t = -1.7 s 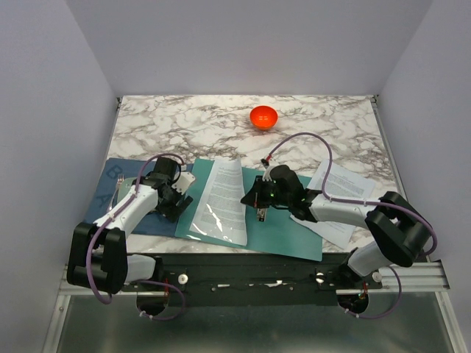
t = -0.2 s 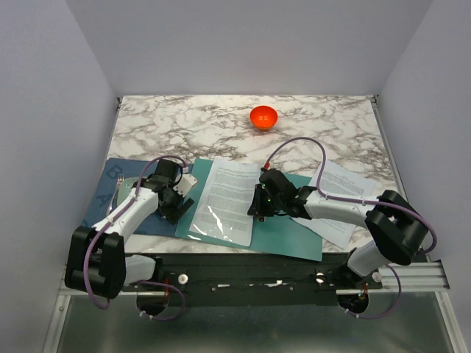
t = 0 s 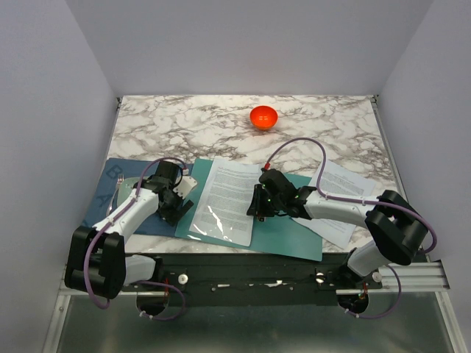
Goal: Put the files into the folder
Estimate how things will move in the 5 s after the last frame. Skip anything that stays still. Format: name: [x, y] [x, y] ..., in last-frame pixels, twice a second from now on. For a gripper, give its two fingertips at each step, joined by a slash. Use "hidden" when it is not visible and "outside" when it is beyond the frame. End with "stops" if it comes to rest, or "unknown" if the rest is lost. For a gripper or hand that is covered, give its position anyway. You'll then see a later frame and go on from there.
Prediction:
printed paper sheet: [226, 202] [226, 202] [227, 202] [227, 202] [227, 202] [227, 202] [227, 202] [222, 200] [218, 203] [214, 209] [213, 212]
robot's left gripper: [156, 206]/[173, 221] [160, 206]/[176, 222] [159, 206]/[175, 222] [158, 206]/[173, 223] [155, 197]/[172, 213] [153, 201]/[170, 215] [155, 201]/[172, 215] [157, 202]/[173, 215] [158, 202]/[174, 215] [158, 202]/[174, 216] [157, 194]/[174, 208]
robot's right gripper: [248, 213]/[253, 213] [251, 214]/[254, 214] [247, 213]/[257, 214] [252, 214]/[256, 215] [247, 210]/[257, 211] [257, 194]/[267, 195] [256, 195]/[263, 196] [250, 189]/[252, 189] [244, 190]/[244, 190] [242, 200]/[242, 200] [237, 204]/[245, 206]

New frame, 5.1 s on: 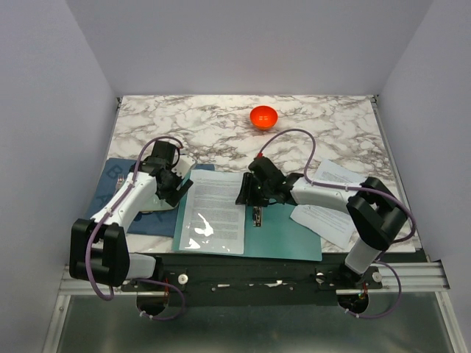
robot's left gripper: [157, 189]/[175, 202] [156, 191]/[174, 205] [155, 200]/[173, 213] [155, 206]/[172, 220] [156, 206]/[173, 220] [156, 204]/[173, 219] [156, 209]/[172, 224] stops
robot's right gripper: [237, 203]/[247, 204] [241, 219]/[252, 220] [242, 225]/[248, 225] [240, 225]/[244, 226] [236, 225]/[242, 226] [235, 225]/[242, 226] [235, 232]/[242, 232] [238, 235]/[245, 235] [241, 239]/[241, 239] [239, 239]/[239, 239] [235, 238]/[235, 238]

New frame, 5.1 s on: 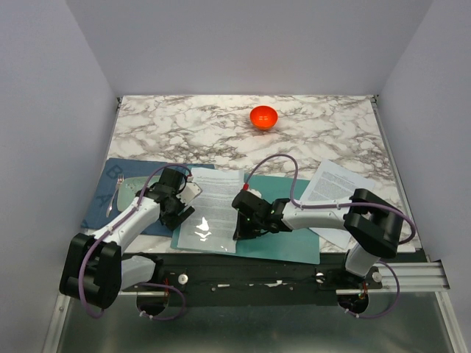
printed paper sheet: [210, 210] [208, 210] [210, 210] [211, 210] [211, 210] [208, 208] [202, 205] [206, 204] [210, 204] stops
robot's left gripper: [158, 208]/[173, 224] [158, 208]/[173, 224] [158, 208]/[173, 224] [157, 182]/[175, 197] [194, 184]/[205, 193] [225, 198]/[235, 209] [232, 207]/[240, 214] [239, 208]/[244, 213] [247, 201]/[252, 207] [239, 213]/[243, 218] [246, 213]/[250, 216]
robot's right gripper: [234, 238]/[234, 238] [230, 237]/[230, 237] [227, 236]/[237, 236] [247, 225]/[256, 225] [264, 220]/[266, 220] [254, 222]/[255, 223] [250, 219]/[250, 219] [256, 217]/[256, 217] [262, 213]/[263, 214] [265, 215]/[265, 215] [260, 213]/[263, 214]

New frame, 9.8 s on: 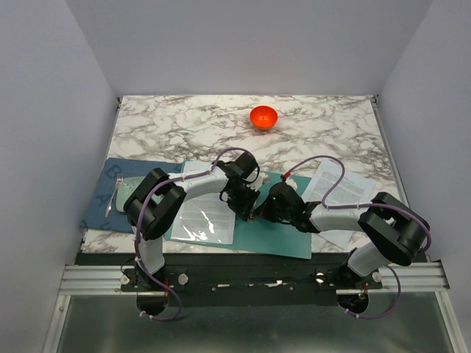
robot's left gripper: [244, 217]/[247, 219] [248, 216]/[251, 218] [252, 199]/[255, 201] [224, 184]/[227, 185] [212, 196]/[215, 198] [211, 200]/[213, 201] [210, 200]/[212, 202] [208, 201]/[210, 202] stops
robot's right gripper: [257, 215]/[257, 215] [256, 215]/[256, 215] [256, 215]/[256, 215] [263, 220]/[263, 220] [255, 221]/[255, 221] [245, 219]/[245, 219] [244, 201]/[244, 201] [249, 178]/[251, 179] [269, 196]/[284, 197] [290, 219]/[303, 219] [290, 219]/[301, 218]

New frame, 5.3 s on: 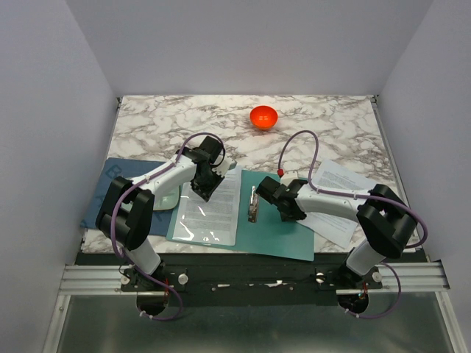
printed paper sheet: [334, 202] [333, 202] [320, 205] [296, 212] [284, 217] stops
robot's right gripper: [292, 216]/[299, 216] [292, 214]/[292, 214] [281, 219]/[281, 219] [256, 244]/[256, 244] [246, 244]/[247, 244] [256, 217]/[273, 214] [306, 197]/[325, 209] [303, 192]/[321, 205] [297, 187]/[315, 199] [295, 186]/[313, 197] [295, 181]/[313, 193]

